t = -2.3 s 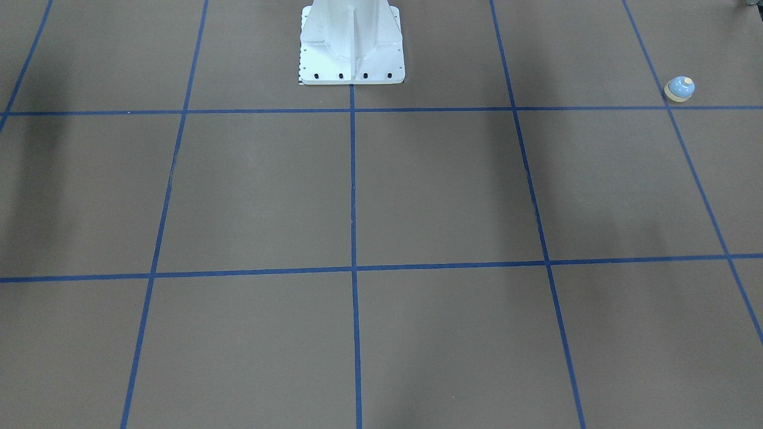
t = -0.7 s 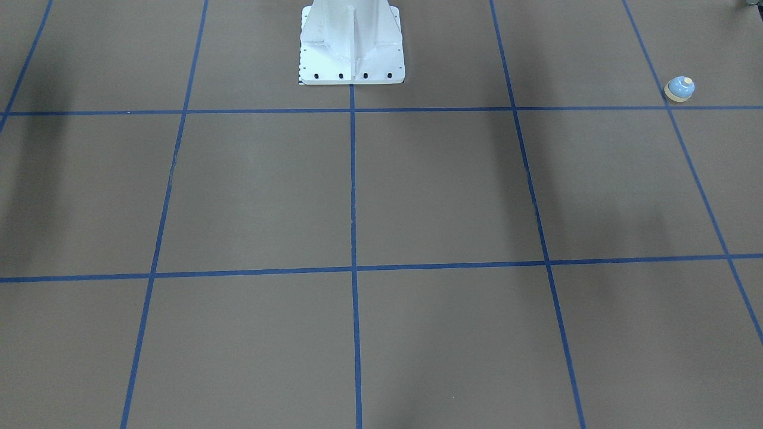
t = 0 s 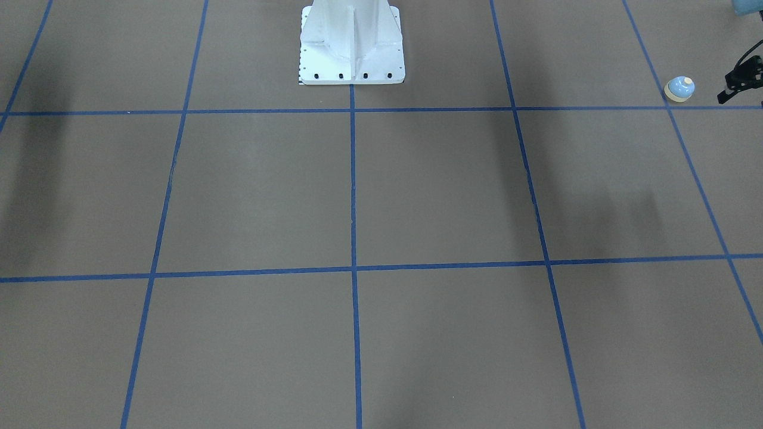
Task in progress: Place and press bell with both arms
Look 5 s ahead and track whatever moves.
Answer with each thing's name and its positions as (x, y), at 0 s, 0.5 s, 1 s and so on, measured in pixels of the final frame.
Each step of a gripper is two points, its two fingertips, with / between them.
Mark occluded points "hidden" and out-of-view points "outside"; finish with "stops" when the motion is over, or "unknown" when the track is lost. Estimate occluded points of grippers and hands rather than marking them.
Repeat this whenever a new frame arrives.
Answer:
robot's left gripper: (761, 107)/(720, 101) (720, 113)/(683, 109) (713, 106)/(677, 98) (724, 92)/(688, 92) (713, 82)/(682, 87) (715, 76)/(686, 83) (710, 79)/(682, 84) (701, 87)/(673, 92) (696, 90)/(667, 94) (690, 88)/(662, 92) (682, 85)/(662, 86)

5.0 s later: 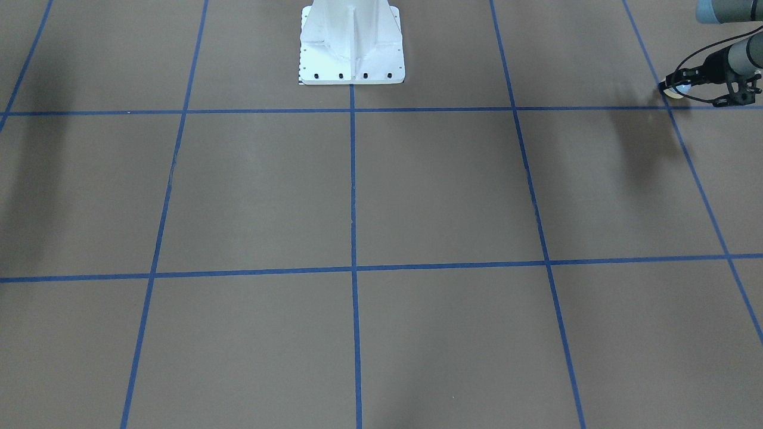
light blue bell: (676, 87) (647, 110) (619, 132) (590, 155) (497, 177) (396, 200) (351, 214) (343, 222) (347, 227) (352, 231) (354, 232)
robot's left gripper: (682, 86)/(662, 87) (673, 75)/(653, 74) (647, 106)/(628, 102) (597, 155)/(576, 149) (508, 183)/(483, 173) (400, 205)/(371, 198) (356, 213)/(327, 210) (357, 217)/(327, 215) (365, 226)/(336, 225) stops

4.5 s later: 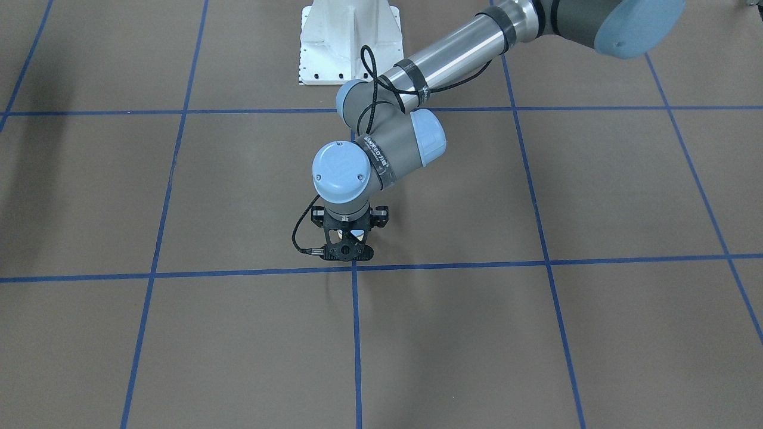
robot's left gripper: (367, 228)/(338, 227) (367, 226)/(338, 226) (367, 226)/(338, 225) (368, 226)/(337, 225) (369, 225)/(331, 225) (387, 222)/(347, 219) (482, 199)/(444, 195) (565, 180)/(528, 173) (607, 173)/(568, 166) stops
robot's right gripper: outside outside outside outside outside outside (48, 165)/(1, 180) (212, 182)/(166, 191) (316, 193)/(277, 198) (340, 215)/(331, 215) (350, 221)/(350, 221)

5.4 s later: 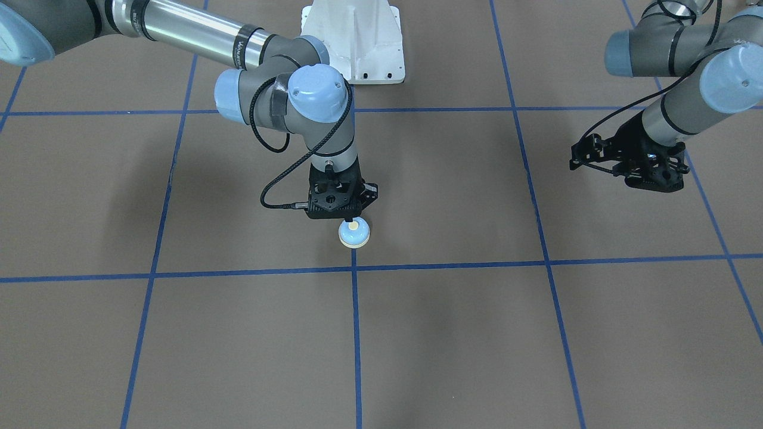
robot's left gripper: (612, 173)/(572, 167) (612, 173)/(572, 167) (612, 173)/(572, 167) (612, 173)/(572, 167) (613, 173)/(573, 167) (640, 171)/(599, 164) (730, 156)/(687, 146) outside/(750, 116) outside outside outside
robot's right gripper: (351, 223)/(351, 223) (354, 226)/(354, 226) (355, 228)/(355, 228) (359, 226)/(359, 226) (306, 213)/(306, 213) (165, 193)/(165, 193) (5, 167)/outside outside outside stops

